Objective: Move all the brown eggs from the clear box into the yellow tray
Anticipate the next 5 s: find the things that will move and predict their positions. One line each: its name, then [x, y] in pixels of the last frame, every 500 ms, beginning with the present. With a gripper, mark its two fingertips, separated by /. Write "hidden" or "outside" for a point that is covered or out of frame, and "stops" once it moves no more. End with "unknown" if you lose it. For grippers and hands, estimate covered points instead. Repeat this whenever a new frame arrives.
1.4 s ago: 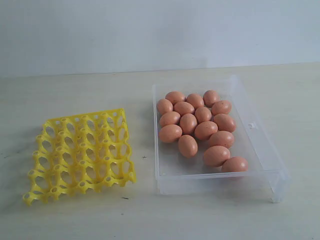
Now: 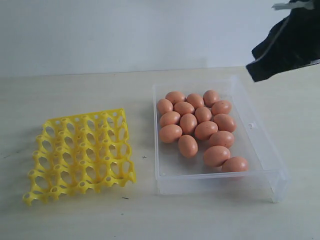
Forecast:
brown egg: [206, 130] [206, 130] [206, 130] [206, 131] [206, 131] [193, 110] [160, 56] hidden hidden [42, 99] [41, 107]
brown egg: [217, 156] [217, 156] [217, 156] [217, 156] [217, 156] [216, 153] [212, 147] [211, 145] stops
brown egg: [221, 140] [221, 140] [221, 140] [222, 139] [225, 138] [227, 137] stops
brown egg: [235, 166] [235, 166] [235, 166] [235, 166] [235, 166] [233, 165] [227, 161] [224, 160] stops
robot's right gripper: [255, 54]/[257, 53] [224, 139]/[224, 107] [208, 145]/[204, 115] [200, 139]/[197, 112] [213, 144]/[208, 118] [203, 143]/[201, 122] [162, 67]/[180, 50] [99, 58]/[124, 46] [67, 45]/[97, 41] [31, 106]/[55, 97] [29, 112]/[51, 103]

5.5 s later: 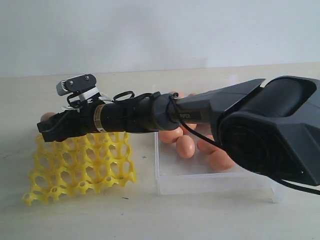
brown egg: [210, 145] [210, 145] [210, 145] [210, 145] [210, 145] [210, 145] [211, 145] [208, 135] hidden [72, 86] [77, 107]
brown egg: hidden hidden [226, 136] [226, 136] [226, 136] [226, 136] [227, 136] [228, 134] [229, 134] [230, 137] [232, 140]
brown egg: [222, 160] [222, 160] [222, 160] [222, 160] [222, 160] [222, 160] [222, 160] [228, 160] [229, 159] [215, 159] [192, 157]
brown egg: [186, 146] [186, 146] [186, 146] [186, 146] [186, 146] [186, 146] [186, 146] [184, 146] [183, 146] [182, 146] [179, 145]
robot's right gripper: [40, 127]/[61, 117] [36, 118]/[59, 108] [20, 64]/[38, 59] [101, 46]/[113, 35] [204, 100]/[220, 86] [205, 137]/[219, 118] [203, 156]/[212, 136] [214, 161]/[221, 144] [122, 106]/[134, 93] [70, 99]/[85, 85] [69, 120]/[87, 110]

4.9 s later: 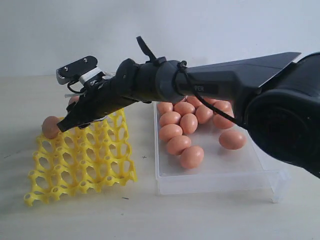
brown egg: [77, 106] [77, 110] [71, 112] hidden [73, 124] stops
robot's right gripper: [70, 119]/[87, 109] [69, 122]/[87, 112] [56, 109]/[76, 102] [58, 128]/[77, 119] [59, 127]/[83, 110] [144, 97]/[168, 79] [219, 146]/[230, 119] [224, 143]/[231, 117] [213, 148]/[220, 131] [134, 62]/[152, 50] [82, 85]/[101, 77]

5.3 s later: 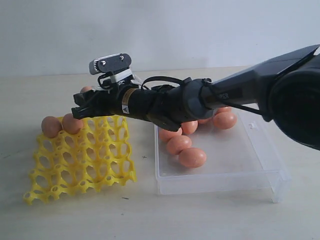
brown egg: [89, 95] hidden [94, 121] stops
brown egg: [193, 157] [193, 157] [193, 157] [193, 157] [193, 157] [190, 159] [179, 157] [176, 147] [175, 144] [170, 148] [167, 152]
robot's right gripper: [78, 98]/[96, 91] [74, 113]/[99, 106] [137, 61]/[139, 61] [184, 122]/[191, 110] [190, 157]/[198, 133] [185, 173]/[194, 150] [184, 173]/[191, 156] [175, 145]/[183, 128] [179, 146]/[185, 128] [181, 157]/[185, 137] [177, 162]/[180, 137]

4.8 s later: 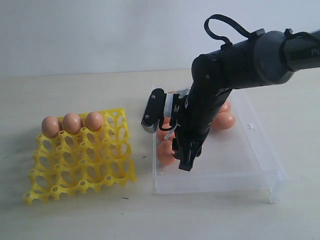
brown egg: [167, 152] [167, 151] [180, 163] [174, 166] [173, 167] [174, 167] [174, 167] [141, 69] [120, 73] [108, 103] [112, 112]
robot's right gripper: [178, 159]/[182, 139] [178, 158]/[180, 133] [185, 153]/[189, 126] [166, 158]/[181, 136] [166, 163]/[181, 142] [165, 174]/[180, 153] [164, 179]/[176, 163] [137, 62]/[157, 52] [99, 89]/[118, 82] [102, 108]/[119, 101] [103, 116]/[123, 107]

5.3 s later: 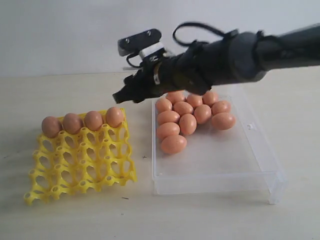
brown egg: [174, 144] [174, 144] [174, 144] hidden hidden hidden [33, 118] [37, 121] [45, 132] [50, 143] [50, 143]
robot's right gripper: [124, 93]/[144, 83] [174, 147]/[176, 131] [171, 162]/[169, 136] [171, 160]/[169, 141] [155, 125]/[162, 107] [72, 74]/[93, 62] [27, 118]/[48, 110] [21, 122]/[41, 115] [22, 122]/[46, 115] [50, 50]/[50, 50] [139, 58]/[139, 58]

